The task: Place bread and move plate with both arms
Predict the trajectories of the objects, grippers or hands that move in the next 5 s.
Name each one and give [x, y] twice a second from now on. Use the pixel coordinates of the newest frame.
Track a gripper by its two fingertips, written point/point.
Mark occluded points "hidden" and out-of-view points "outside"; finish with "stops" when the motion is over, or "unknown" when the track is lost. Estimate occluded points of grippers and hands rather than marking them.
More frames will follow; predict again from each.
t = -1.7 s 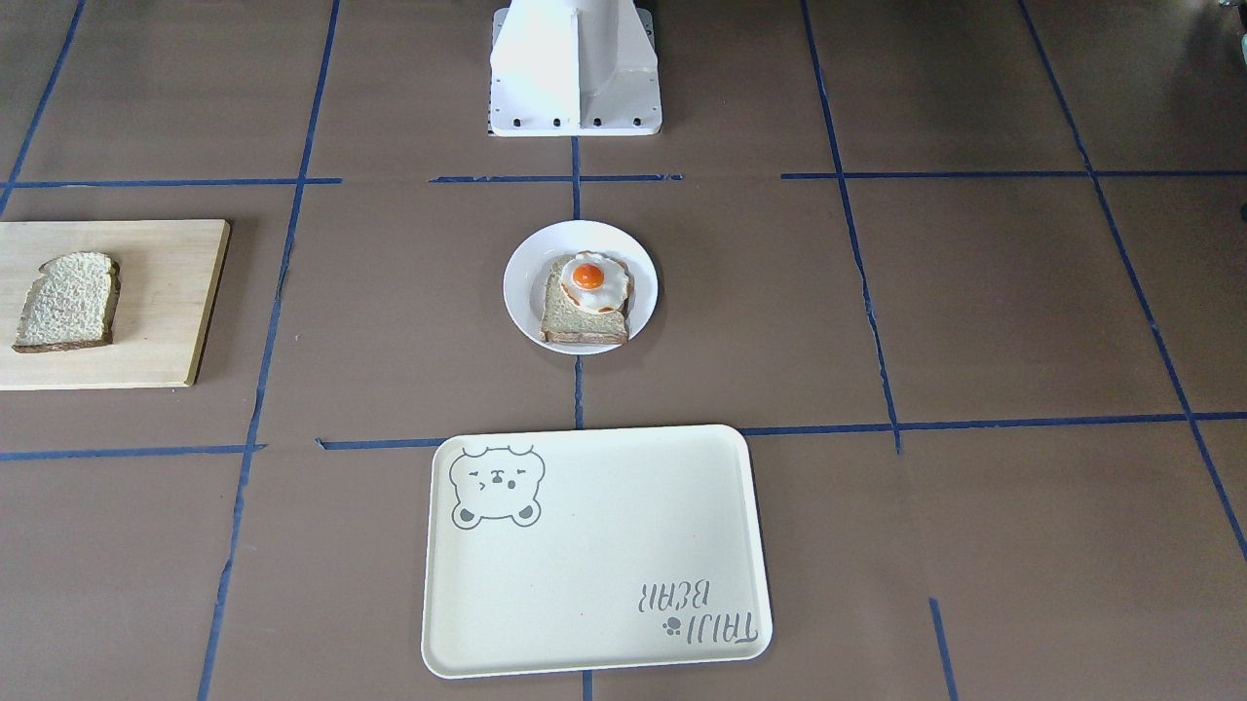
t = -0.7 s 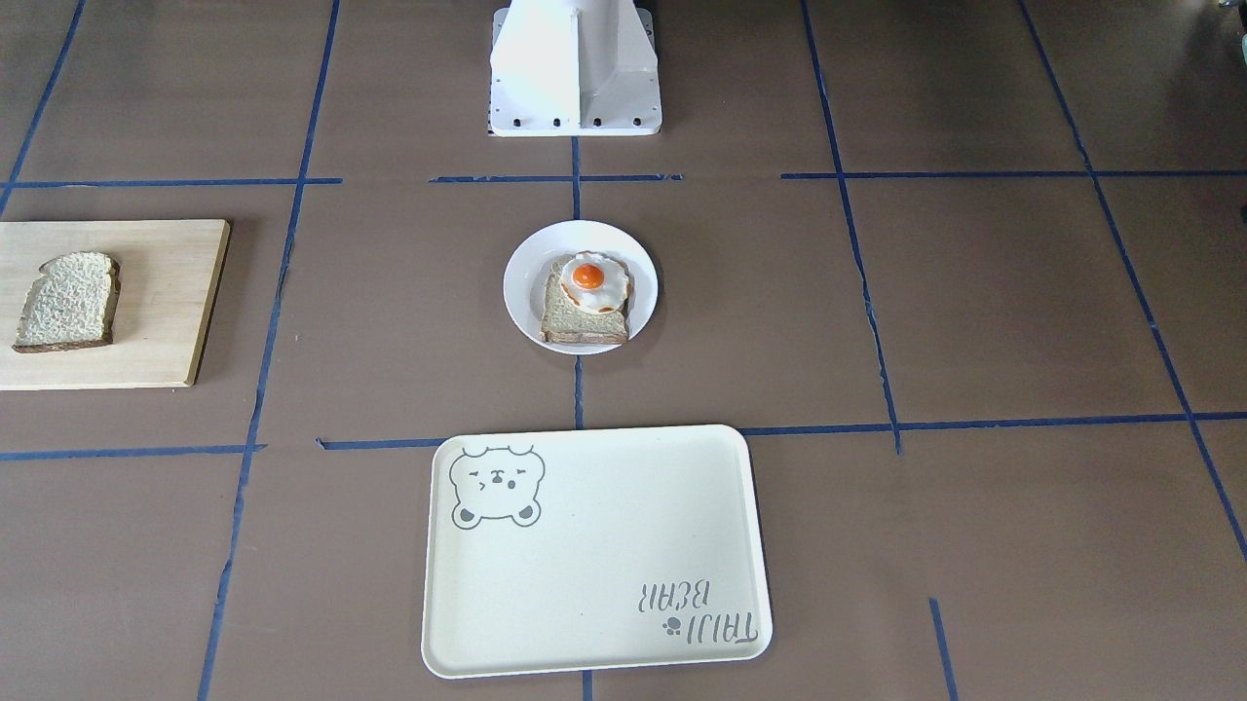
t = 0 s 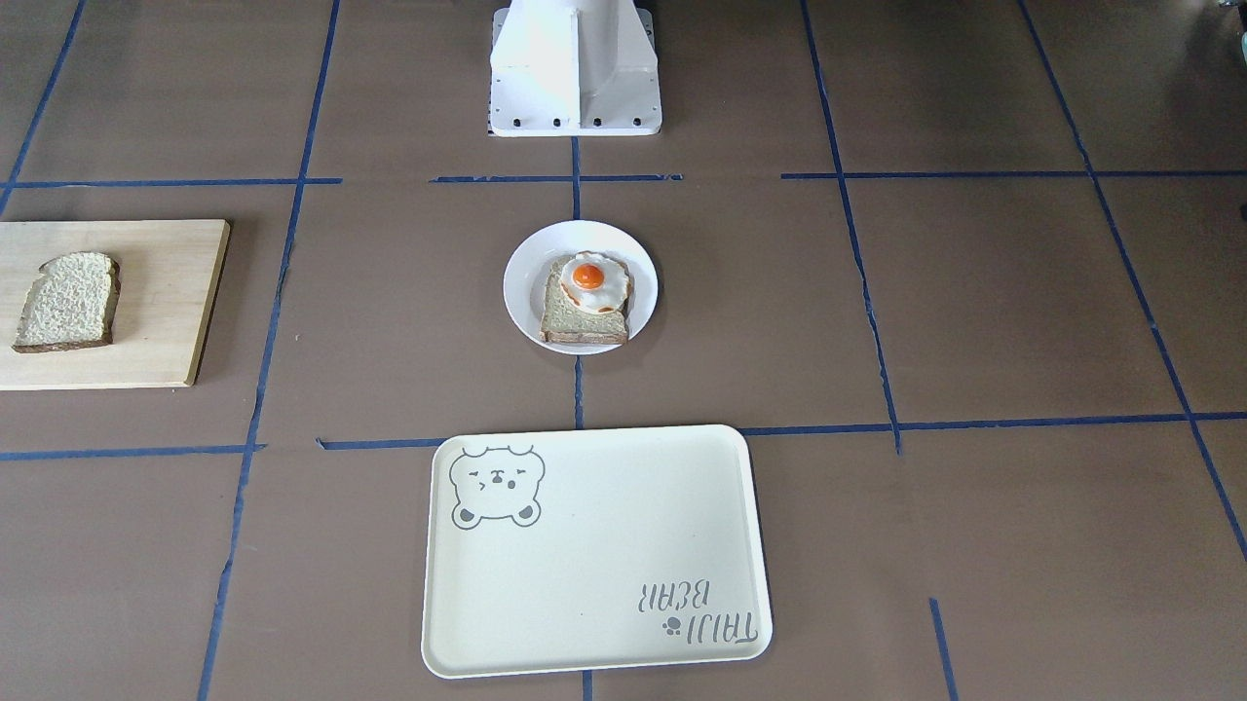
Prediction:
top bread slice: [68, 302] [68, 302] [68, 302] [69, 302] [74, 302] [89, 300] [113, 296] [149, 292] [297, 291] [445, 289] [556, 287]
robot's right gripper: outside [36, 267]/outside [59, 281]/[13, 287] [69, 284]/[29, 290] [64, 287]/[43, 290] [56, 288]/[54, 288] [72, 282]/[70, 283] [97, 279]/[96, 280] [179, 290]/[177, 291] [405, 282]/[403, 283] [534, 268]/[532, 269]

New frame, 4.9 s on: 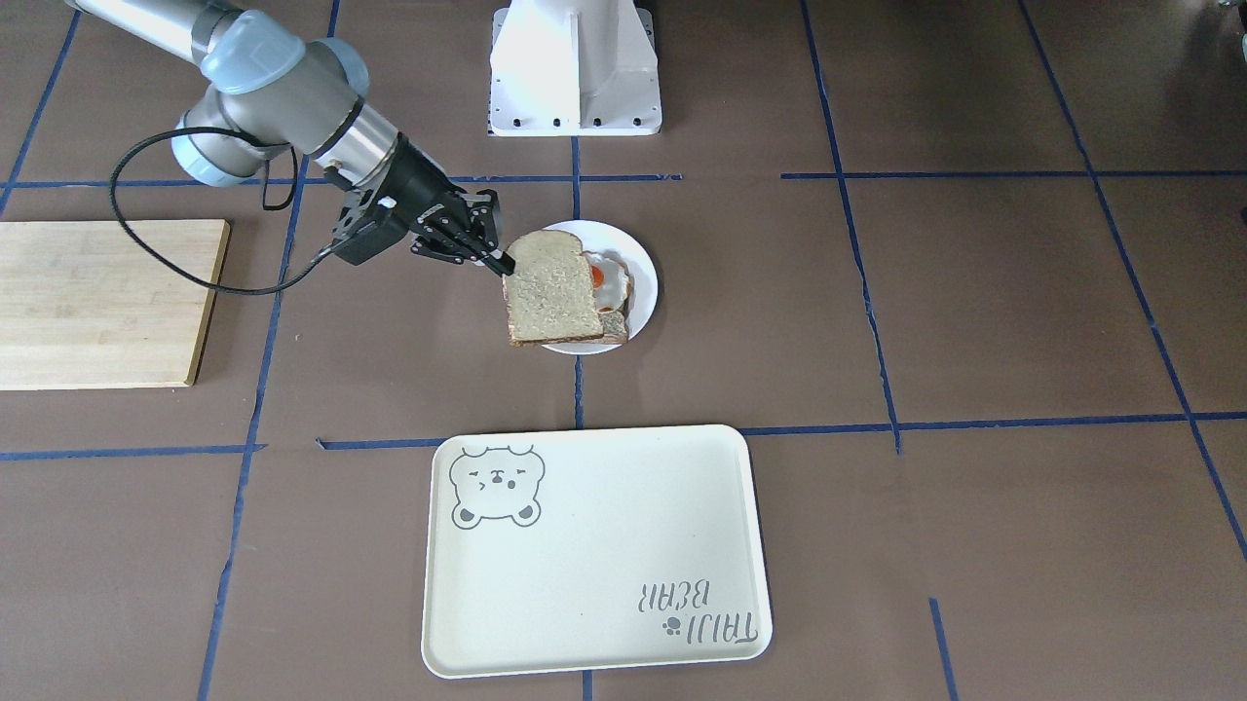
top bread slice: [551, 288] [569, 283] [586, 278] stops
robot's left gripper: outside/[1244, 217] outside/[1245, 217] outside/[1244, 217] outside/[1244, 218] outside/[1244, 218] outside/[1244, 218] outside outside outside outside/[1223, 297] [1114, 321]/[1050, 293]
robot's right gripper: [511, 270]/[509, 271] [560, 259]/[558, 259] [562, 254]/[560, 254] [553, 258]/[551, 259] [563, 253]/[540, 260] [524, 259]/[461, 260] [365, 293]/[287, 295] [136, 299]/[43, 319] outside outside outside

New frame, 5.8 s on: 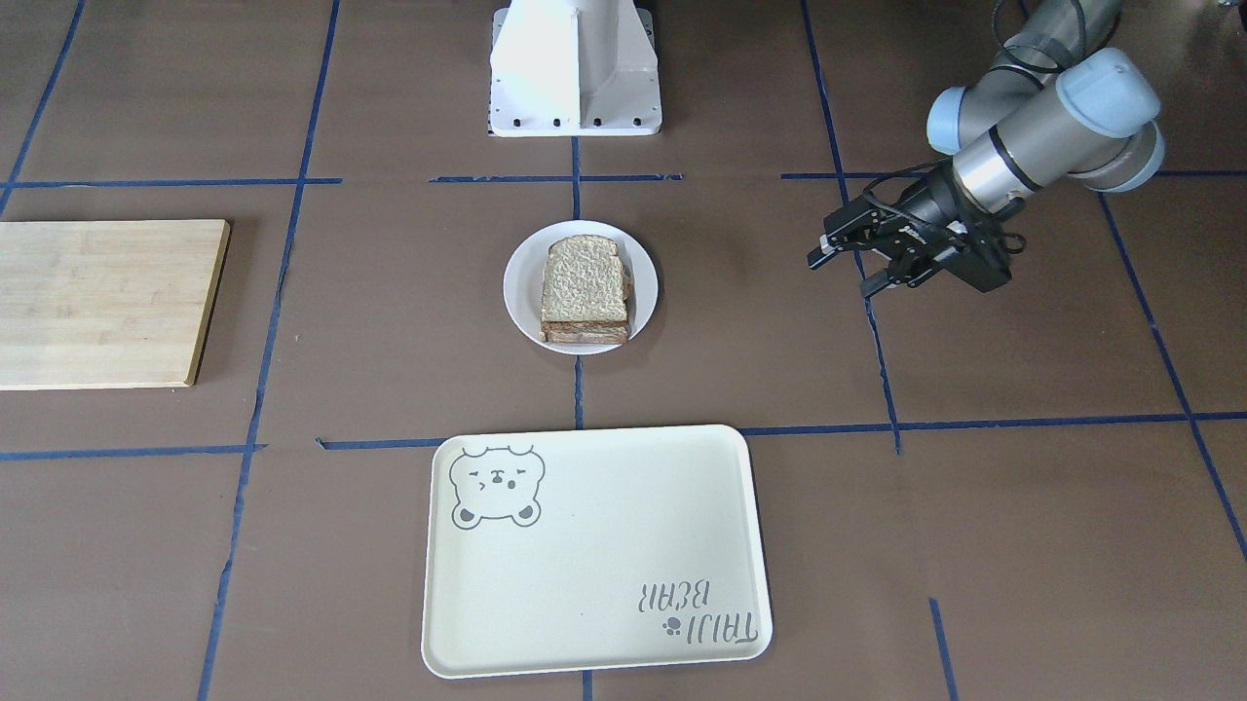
top bread slice: [585, 282] [585, 282] [585, 282] [585, 282] [585, 282] [573, 283] [561, 284] [555, 282] [548, 278] [549, 283] [553, 292]
white round plate: [581, 286] [581, 286] [581, 286] [581, 286] [581, 286] [571, 287] [561, 288] [558, 285] [556, 280] [558, 285] [561, 294]
bottom bread slice: [585, 302] [585, 302] [585, 302] [585, 302] [585, 302] [575, 303] [564, 304] [561, 301] [558, 297] [562, 302] [569, 312]
fried egg: [594, 280] [594, 280] [594, 280] [594, 280] [594, 280] [586, 281] [576, 282] [571, 279] [568, 274] [572, 279] [579, 288]
robot's left gripper: [860, 290]/[812, 263] [734, 272]/[691, 247] [665, 267]/[625, 243] [657, 268]/[619, 245] [652, 274]/[616, 254] [641, 275]/[618, 263] [631, 270]/[622, 266] [627, 268]/[625, 267] [622, 257]/[620, 256] [617, 242]/[616, 241] [633, 261]/[632, 260]

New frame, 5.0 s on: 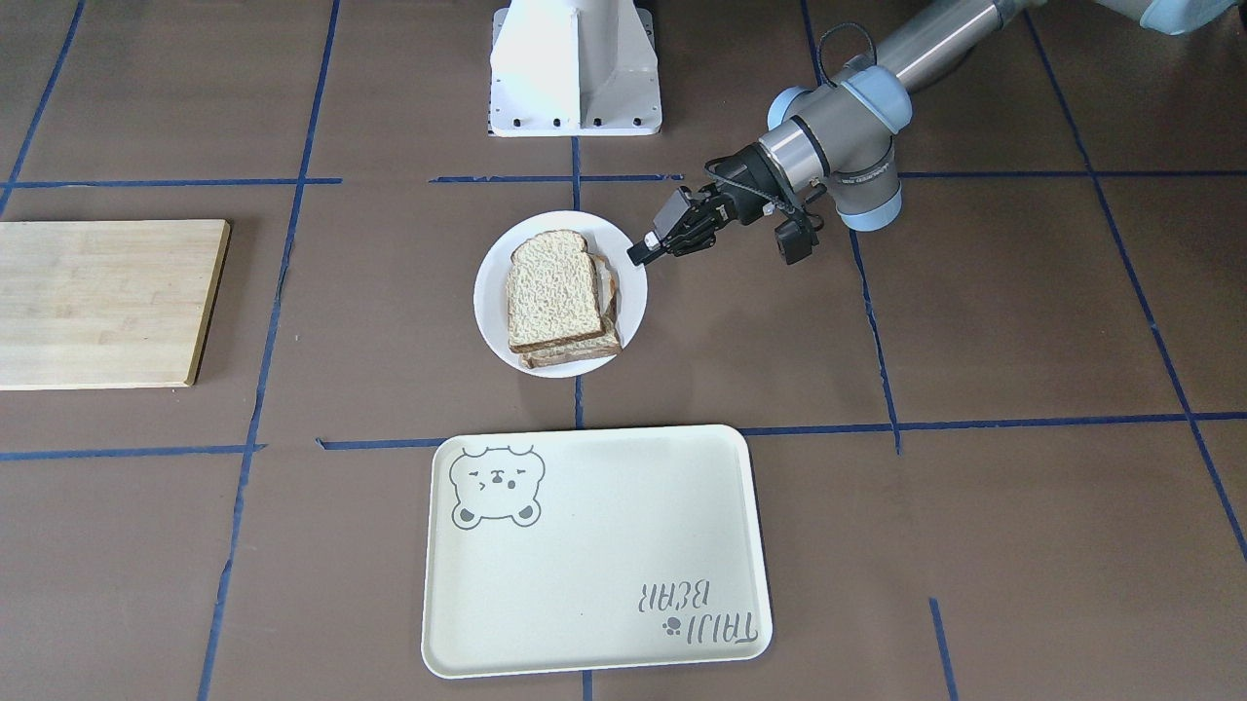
top bread slice: [553, 292] [594, 399] [601, 454] [603, 504] [606, 547] stops
white round plate: [561, 294] [598, 394] [606, 447] [611, 494] [616, 536] stops
bottom bread slice: [569, 312] [611, 413] [620, 467] [625, 514] [629, 557] stops
fried egg: [579, 288] [616, 383] [623, 434] [628, 481] [631, 522] stops
robot's left gripper: [633, 261]/[632, 260] [665, 342]/[665, 341] [693, 433]/[692, 433] [671, 475]/[669, 476] [683, 475]/[667, 478] [758, 452]/[718, 460] [886, 409]/[823, 408] [1047, 329]/[963, 318] [1227, 260]/[1138, 244] outside/[1235, 179] outside

